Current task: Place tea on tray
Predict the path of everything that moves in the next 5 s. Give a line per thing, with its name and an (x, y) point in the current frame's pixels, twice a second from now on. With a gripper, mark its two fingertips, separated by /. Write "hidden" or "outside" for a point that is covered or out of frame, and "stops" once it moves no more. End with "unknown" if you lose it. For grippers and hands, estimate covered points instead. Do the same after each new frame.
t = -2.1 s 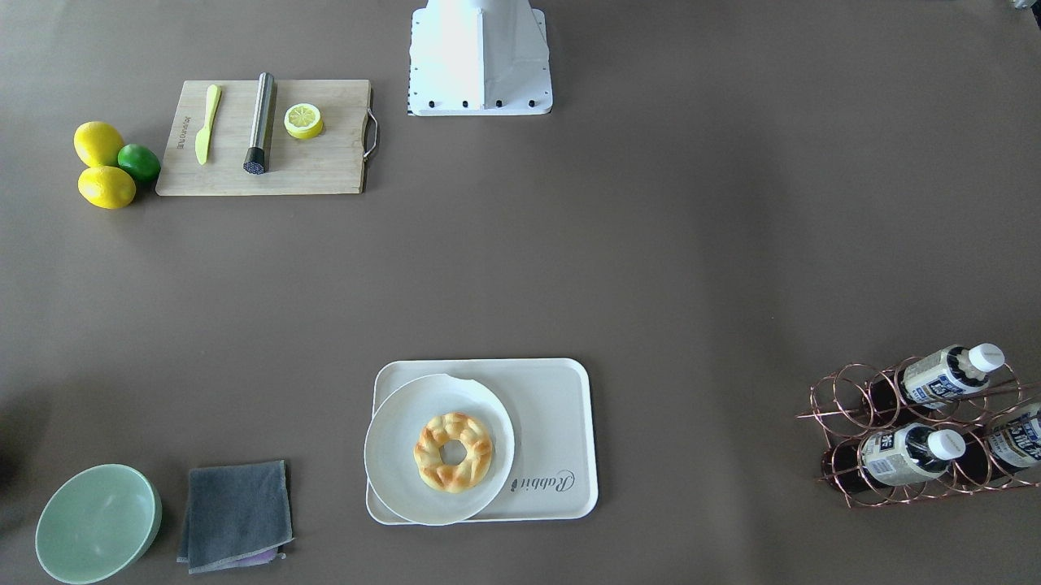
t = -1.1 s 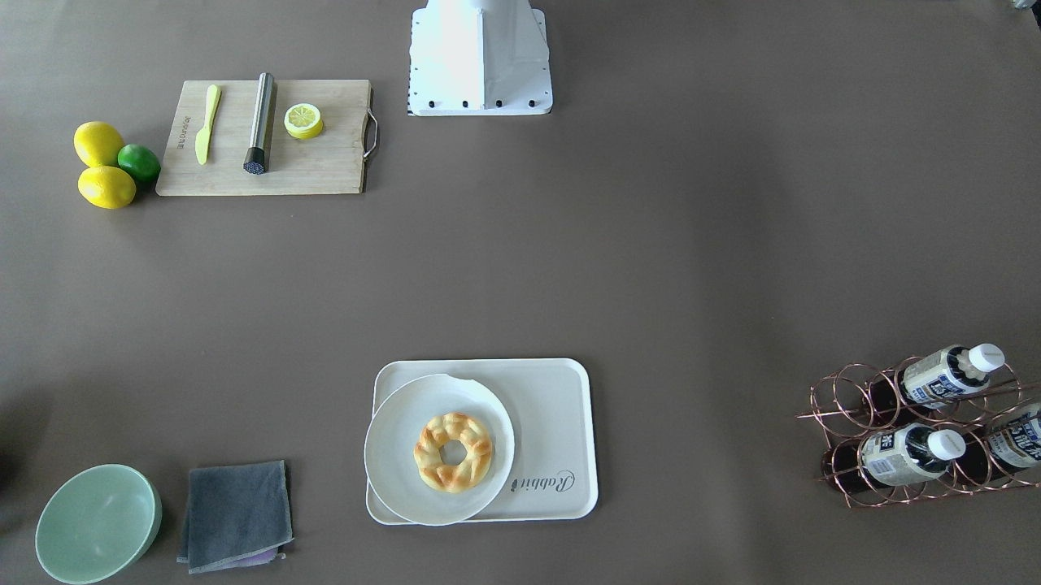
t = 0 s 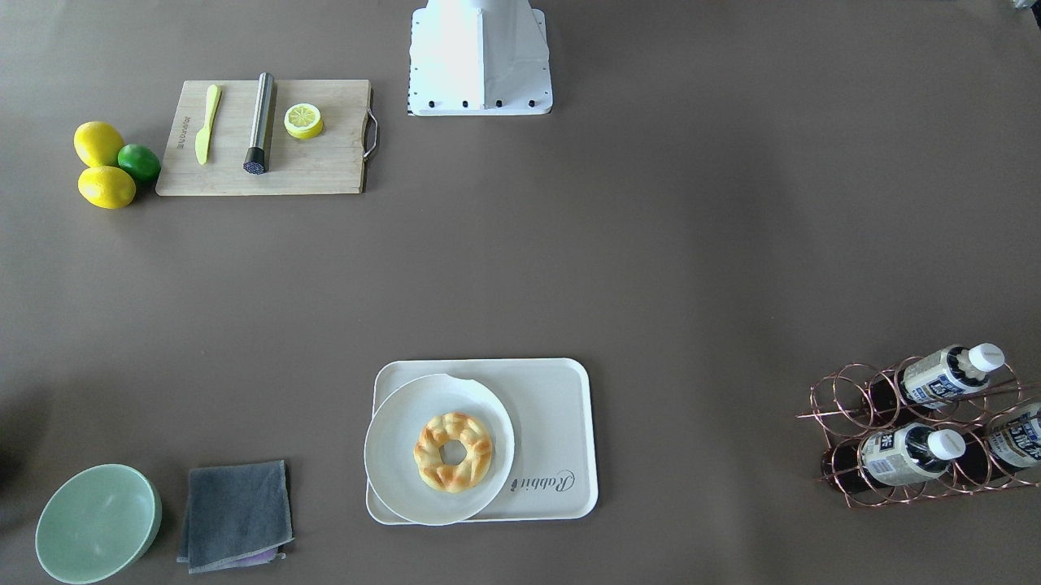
robot's left gripper: outside outside outside outside outside outside/(977, 229) (1007, 277)/(934, 260) (1009, 308)/(941, 297) (1024, 338)/(952, 328) (1029, 357)/(960, 348) (1027, 357)/(961, 348)

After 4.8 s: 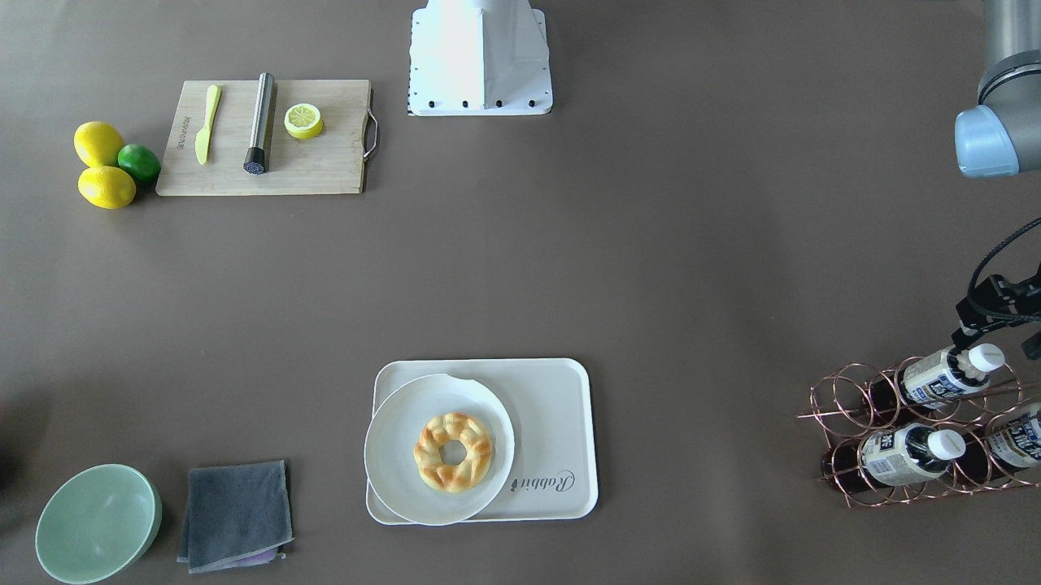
tea bottle with white cap: (934, 379) (934, 379) (934, 379) (934, 379) (939, 375) (958, 363) (978, 351) (984, 326) (939, 294) (783, 262) (627, 231)
robot's left gripper: (1028, 358)/(961, 348) (1025, 358)/(961, 348) (1027, 362)/(962, 353) (1018, 365)/(958, 356) (1005, 373)/(966, 367) (1008, 374)/(981, 369) outside/(1028, 340) outside outside/(1013, 247) (823, 213)/(794, 211) (652, 184)/(623, 183)

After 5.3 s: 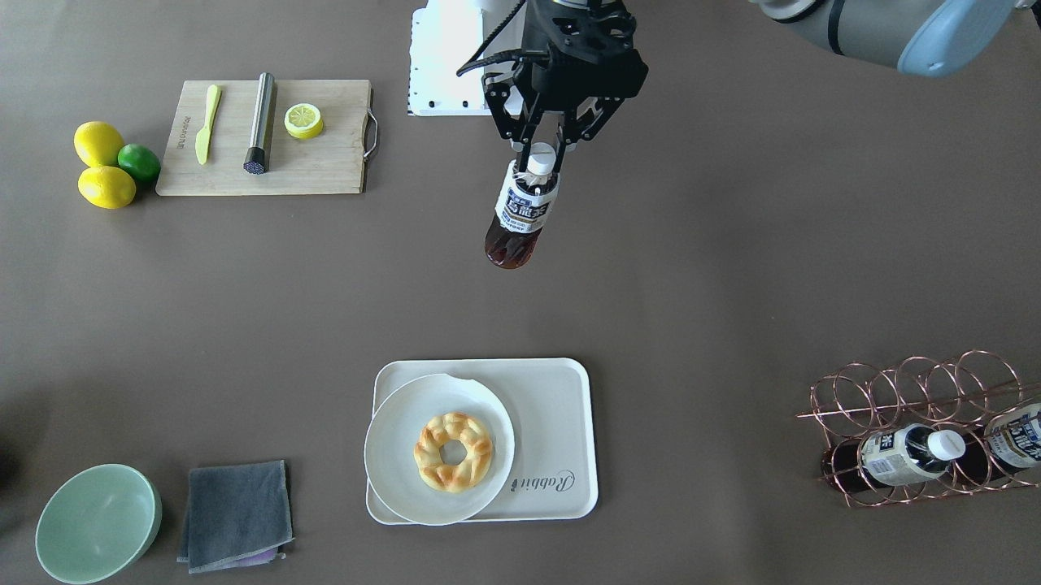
tea bottle with white cap: (522, 210) (501, 200) (481, 190) (468, 188) (472, 197) stops
robot's left gripper: (554, 171)/(526, 170) (494, 149)/(468, 149) (480, 136)/(455, 137) (479, 152)/(456, 152) (481, 161)/(458, 162) (486, 162)/(457, 163) (499, 143)/(433, 143) (523, 148)/(452, 143) (624, 205)/(546, 193) (793, 246)/(711, 231) (1023, 254)/(934, 237)

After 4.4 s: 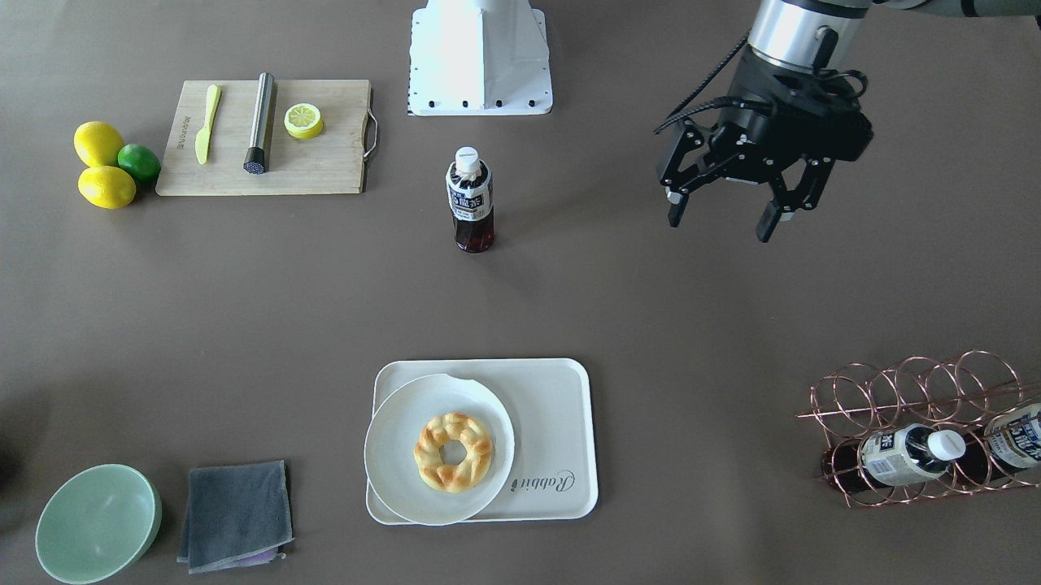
tea bottle with white cap: (472, 201) (472, 201) (472, 201) (472, 201) (472, 201) (472, 201) (472, 201) (472, 201) (471, 206) (470, 215) (469, 223)
robot's left gripper: (749, 240)/(667, 225) (981, 253)/(894, 237) outside outside outside stops
robot's right gripper: outside outside outside (227, 190)/(154, 202) (384, 158)/(316, 163) (466, 132)/(399, 132) (492, 144)/(426, 141) (496, 154)/(440, 151) (487, 163)/(441, 160) (477, 165)/(453, 164) (475, 175)/(449, 174)

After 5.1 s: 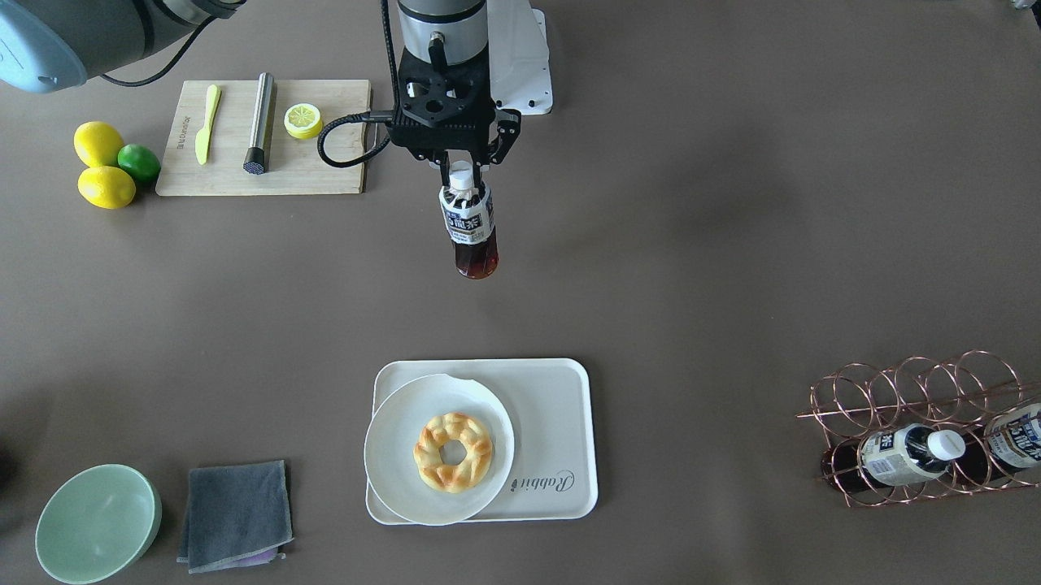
tea bottle with white cap: (468, 224) (503, 299) (538, 373) (553, 402) stops
robot's right gripper: (477, 183)/(450, 181) (535, 275)/(505, 272) (569, 362)/(539, 359) (567, 381)/(538, 378) (574, 372)/(546, 369) (574, 371)/(546, 369) (594, 372)/(533, 366) (598, 325)/(518, 316) (457, 260)/(370, 242) (168, 259)/(71, 252) (21, 285)/outside

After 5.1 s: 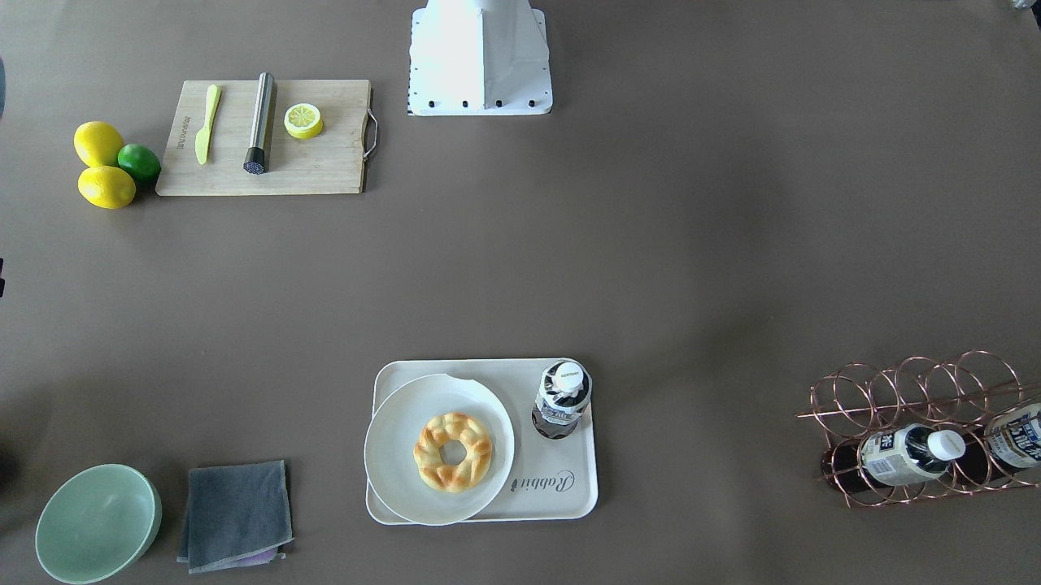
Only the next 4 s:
robot's right gripper: (3, 288)/outside outside outside outside outside outside outside stops

